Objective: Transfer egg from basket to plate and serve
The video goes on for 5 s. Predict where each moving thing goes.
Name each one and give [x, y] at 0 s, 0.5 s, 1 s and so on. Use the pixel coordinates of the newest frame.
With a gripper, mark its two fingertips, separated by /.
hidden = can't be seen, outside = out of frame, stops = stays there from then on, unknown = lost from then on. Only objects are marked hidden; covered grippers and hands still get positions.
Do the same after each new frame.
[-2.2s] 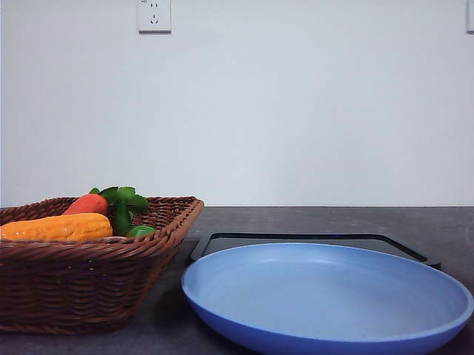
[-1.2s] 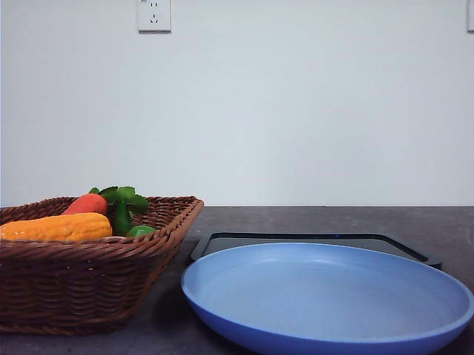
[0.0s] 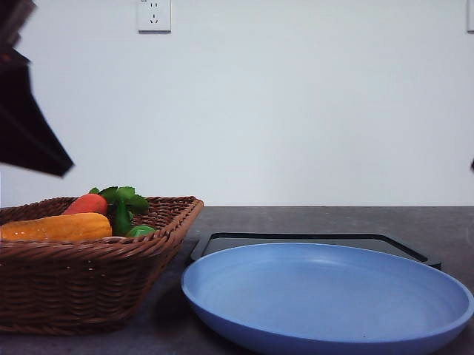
blue plate: [327, 299] [327, 299] [334, 293] [352, 259] [374, 195] [378, 178] [377, 179] [370, 192] [354, 218] [350, 220] [350, 220]
brown egg: hidden hidden hidden hidden hidden hidden hidden [148, 168] [261, 115] [300, 184] [301, 183]
robot's left gripper: [67, 176]/[79, 162] [99, 183]/[121, 158] [97, 185]/[120, 158] [82, 207]/[114, 183] [99, 255]/[130, 240] [103, 279]/[128, 270] [103, 277]/[119, 271] [180, 134]/[193, 122] [297, 129]/[313, 120] [326, 178]/[344, 178] [323, 178]/[349, 178]
robot's right gripper: [466, 165]/[473, 171] [425, 260]/[444, 272] [424, 292]/[424, 292] [455, 231]/[455, 231] outside outside outside [472, 187]/[472, 187] [459, 207]/[459, 207] stops

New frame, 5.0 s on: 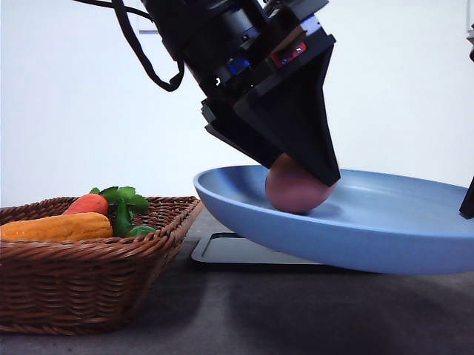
blue plate: [350, 220] [347, 229] [333, 222] [311, 217] [305, 234] stops
brown egg: [301, 183] [313, 194] [334, 199] [349, 211] [338, 231] [340, 233] [343, 232] stops
robot's left gripper: [323, 178]/[349, 178] [320, 180]/[350, 179] [231, 73]/[254, 65] outside outside outside outside [56, 52]/[56, 52] [6, 83]/[6, 83] outside outside
robot's right gripper: [459, 210]/[459, 210] [462, 212]/[462, 212] [419, 197]/[419, 197] [369, 212]/[369, 212] [357, 230]/[369, 238] [381, 220]/[393, 228] [424, 164]/[424, 164] [378, 83]/[378, 83] [406, 95]/[406, 95] [407, 83]/[407, 83] [408, 83]/[408, 83]

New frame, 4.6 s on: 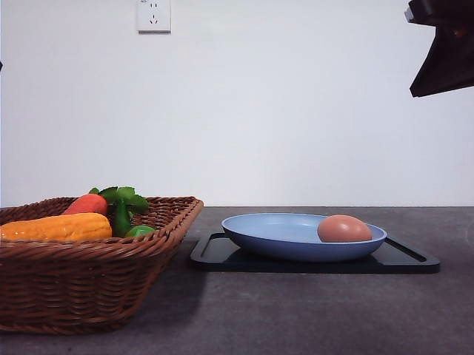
robot's right gripper: [408, 83]/[408, 83] [408, 83]/[408, 83] [409, 83]/[409, 83] [408, 83]/[408, 83] [409, 83]/[409, 83] [409, 83]/[409, 83] outside outside outside outside outside

